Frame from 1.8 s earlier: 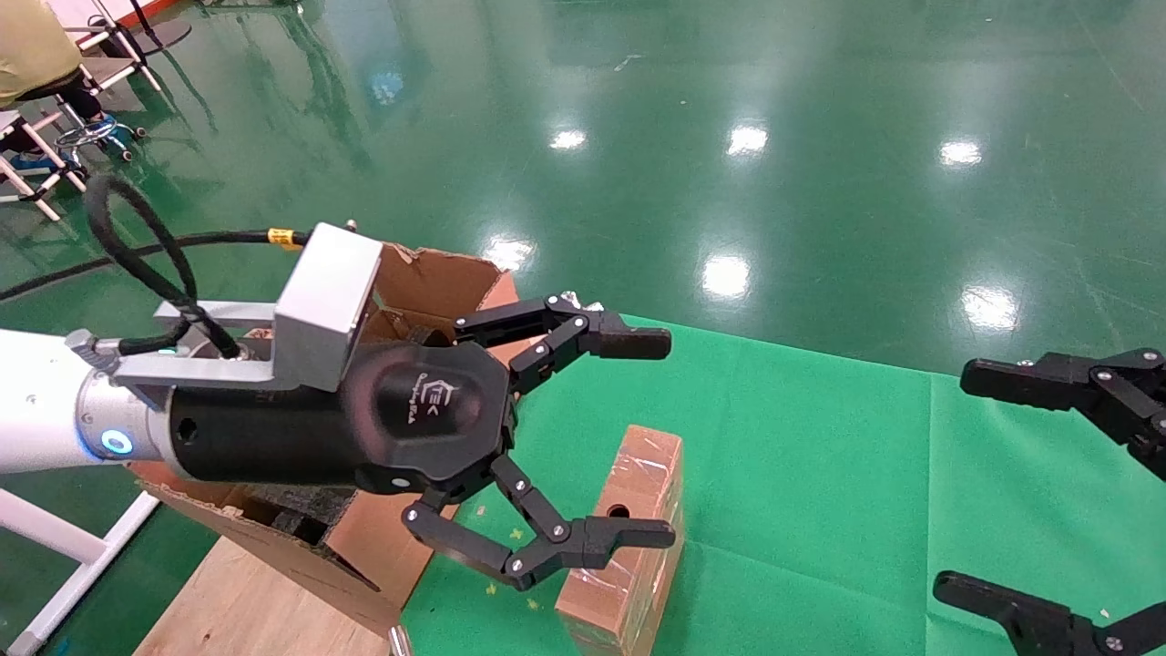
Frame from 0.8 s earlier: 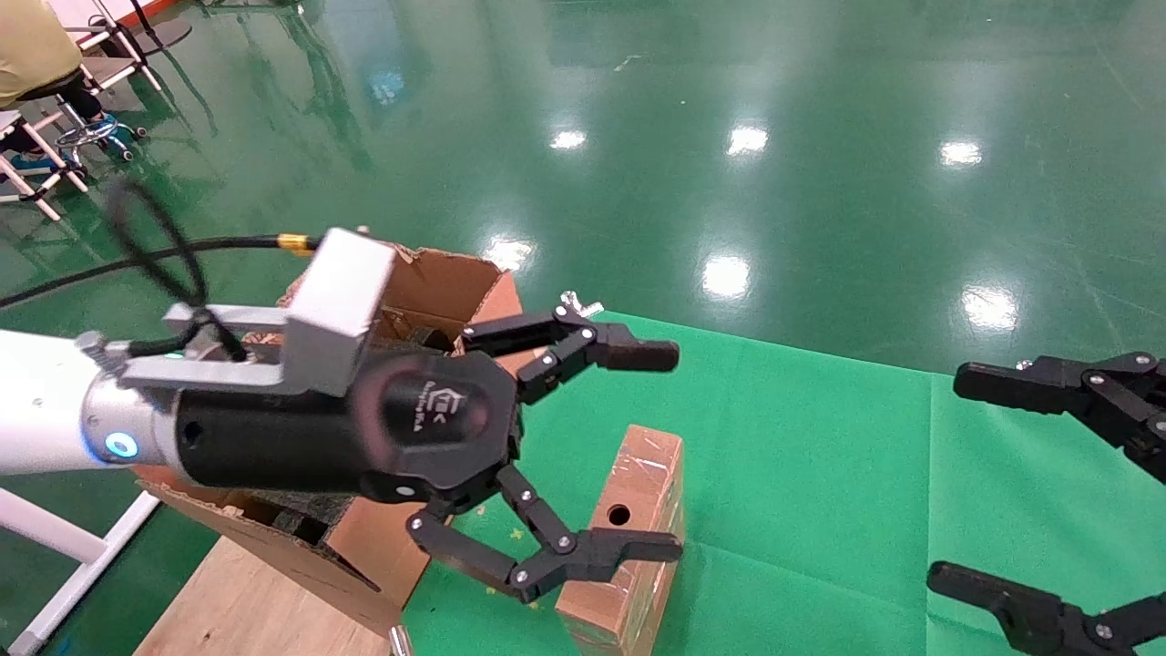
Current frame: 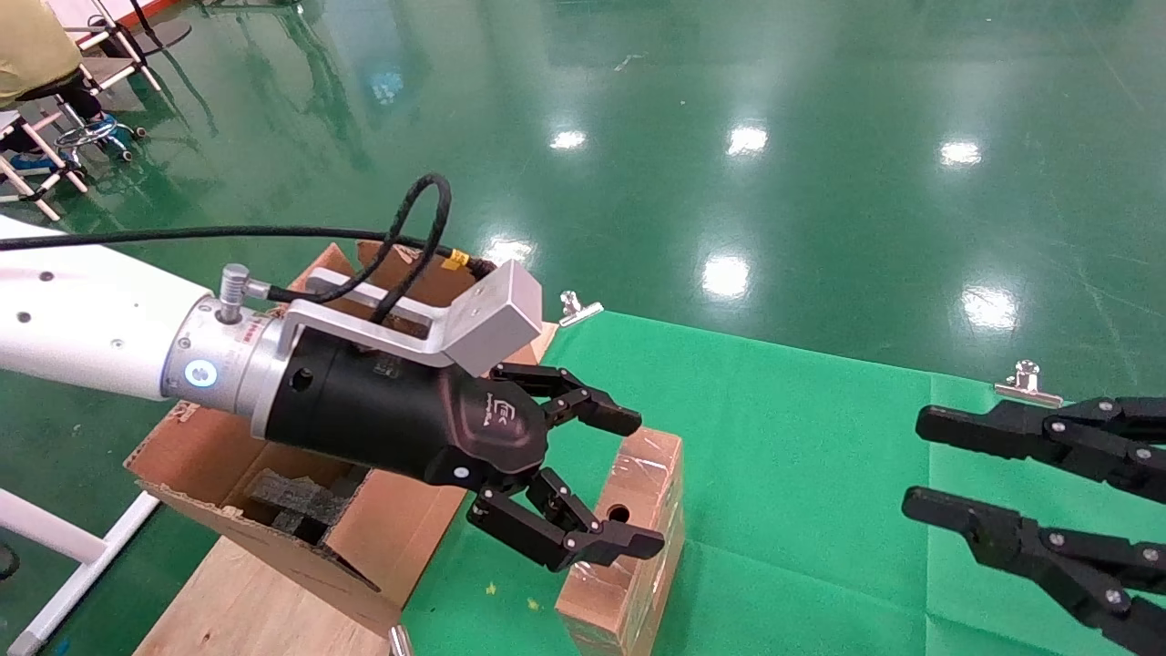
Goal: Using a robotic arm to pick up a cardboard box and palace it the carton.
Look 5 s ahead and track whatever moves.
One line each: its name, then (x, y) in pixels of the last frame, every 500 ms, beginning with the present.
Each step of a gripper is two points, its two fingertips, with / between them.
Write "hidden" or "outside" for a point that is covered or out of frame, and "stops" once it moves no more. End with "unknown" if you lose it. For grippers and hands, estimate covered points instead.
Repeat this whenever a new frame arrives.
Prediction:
small taped cardboard box: (625, 545) (625, 545) (625, 545) (625, 545) (624, 545) (623, 545) (620, 550) (631, 474) (554, 300) (328, 175) (288, 273)
robot's left gripper: (656, 535)/(644, 431) (671, 501)/(642, 420) (668, 529)/(627, 452) (666, 563)/(620, 486) (671, 572)/(622, 497) (672, 572)/(624, 500) (667, 564)/(631, 510) (670, 500)/(652, 476) (579, 175)/(561, 166) (354, 155)/(337, 147) (281, 262)/(265, 255)
robot's right gripper: (1093, 572)/(1102, 476) (1085, 532)/(1088, 506) (1085, 523)/(1086, 513) (1085, 523)/(1086, 513) (1085, 524)/(1086, 513) (1086, 540)/(1090, 498) (1103, 591)/(1113, 464) (1134, 639)/(1145, 442) (1146, 653)/(1155, 437) stops

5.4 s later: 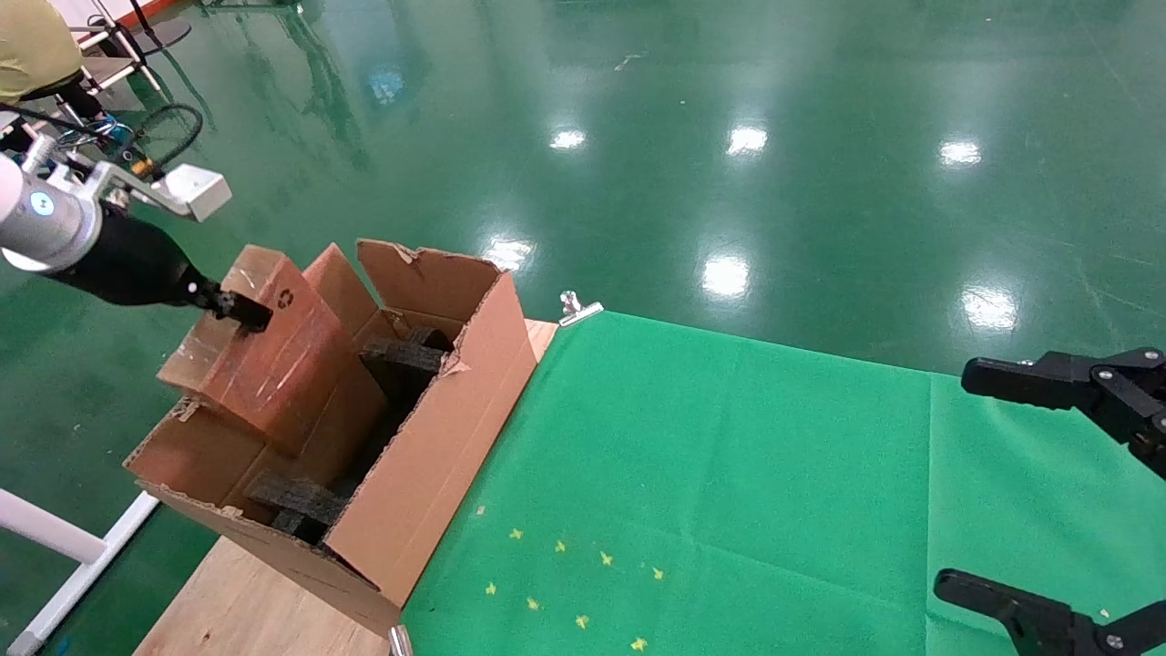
small taped cardboard box: (257, 352) (272, 365) (286, 372) (297, 401) (305, 416) (314, 423) (316, 428) (316, 431) (323, 432) (330, 434) (344, 452)
robot's left gripper: (275, 313)/(259, 306) (268, 328)/(255, 322) (281, 348)/(269, 342) (297, 377)/(285, 372) (313, 402)/(302, 396) (327, 417)/(317, 412) (329, 428)/(319, 423) (327, 427)/(317, 422) (328, 424)/(310, 415) (335, 414)/(297, 397) (349, 372)/(299, 352)

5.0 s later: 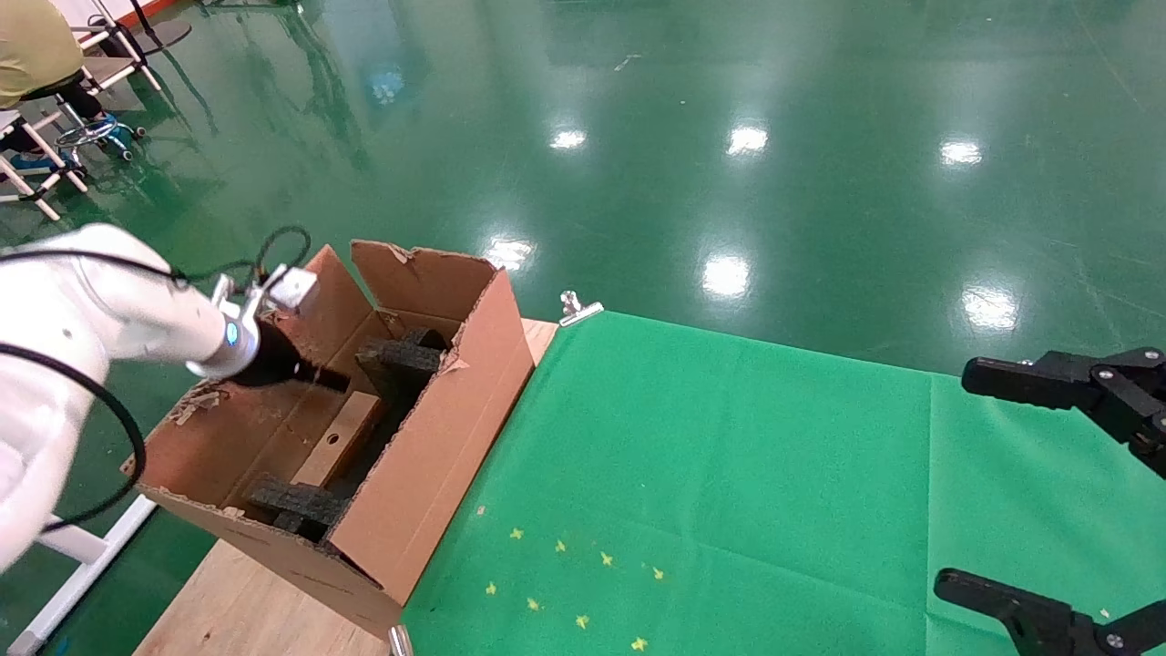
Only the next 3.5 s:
robot's left gripper: (349, 372)/(299, 352) (412, 262)/(359, 254) (501, 205)/(454, 214) (536, 220)/(490, 224) (601, 263)/(561, 246) (645, 320)/(614, 270) (666, 411)/(650, 308) (664, 532)/(665, 367)

